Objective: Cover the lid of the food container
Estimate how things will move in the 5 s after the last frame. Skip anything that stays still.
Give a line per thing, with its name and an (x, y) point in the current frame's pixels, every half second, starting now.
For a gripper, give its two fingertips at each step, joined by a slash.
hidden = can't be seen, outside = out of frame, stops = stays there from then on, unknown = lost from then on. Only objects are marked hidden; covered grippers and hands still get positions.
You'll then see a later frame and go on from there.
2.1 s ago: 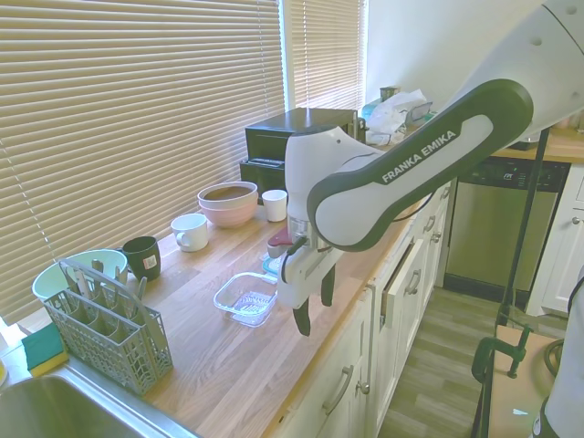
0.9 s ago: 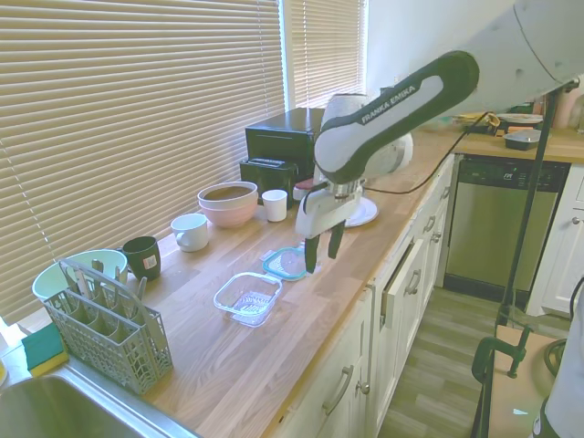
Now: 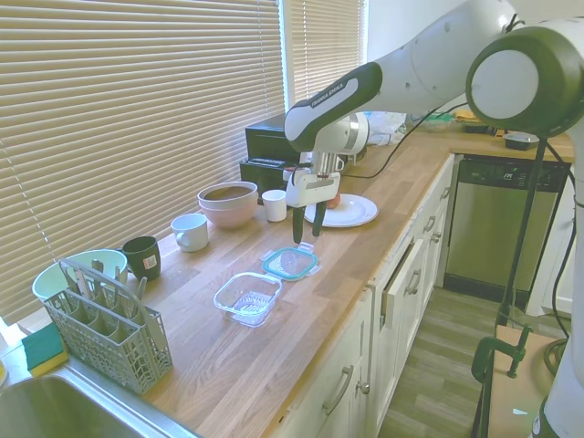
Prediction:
clear lid with teal rim: (290, 264) (290, 264) (290, 264) (289, 264) (286, 266) (284, 268) (280, 271) (279, 272) (277, 270) (277, 258) (284, 246)
gripper: (314, 234)/(298, 241) (313, 239)/(298, 244) (310, 246)/(295, 251) (307, 248)/(291, 251) (306, 250)/(290, 253) (305, 252)/(291, 254) (301, 256)/(295, 256) (298, 257)/(296, 257) (293, 245)/(293, 245) (291, 230)/(291, 230) (295, 218)/(295, 218)

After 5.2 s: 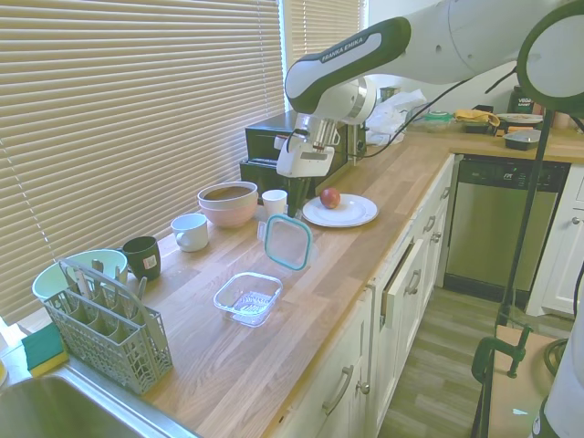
clear lid with teal rim: (287, 242) (276, 244) (265, 246) (260, 250) (259, 257) (259, 259) (257, 257) (254, 262) (249, 270) (245, 278) (244, 282)
gripper: (293, 213)/(293, 213) (275, 214)/(275, 214) (265, 217)/(265, 217) (256, 219)/(256, 219) (257, 235)/(257, 235) (255, 237)/(255, 237) (255, 233)/(255, 233) (243, 238)/(243, 238) (232, 260)/(232, 260) (229, 279)/(229, 279) (226, 290)/(226, 290)

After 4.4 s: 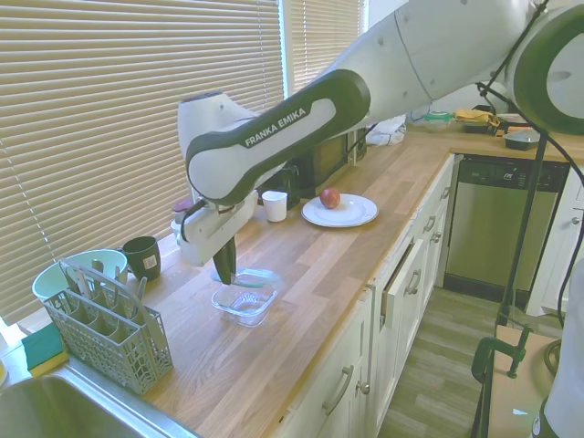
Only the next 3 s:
clear glass food container: (245, 299) (245, 298) (245, 296) (246, 294) (247, 292) (251, 287) (254, 283)
gripper: (229, 277)/(229, 277) (226, 287)/(226, 287) (223, 297)/(223, 297) (223, 297)/(223, 297) (224, 296)/(224, 296) (229, 290)/(224, 295) (232, 278)/(220, 291)

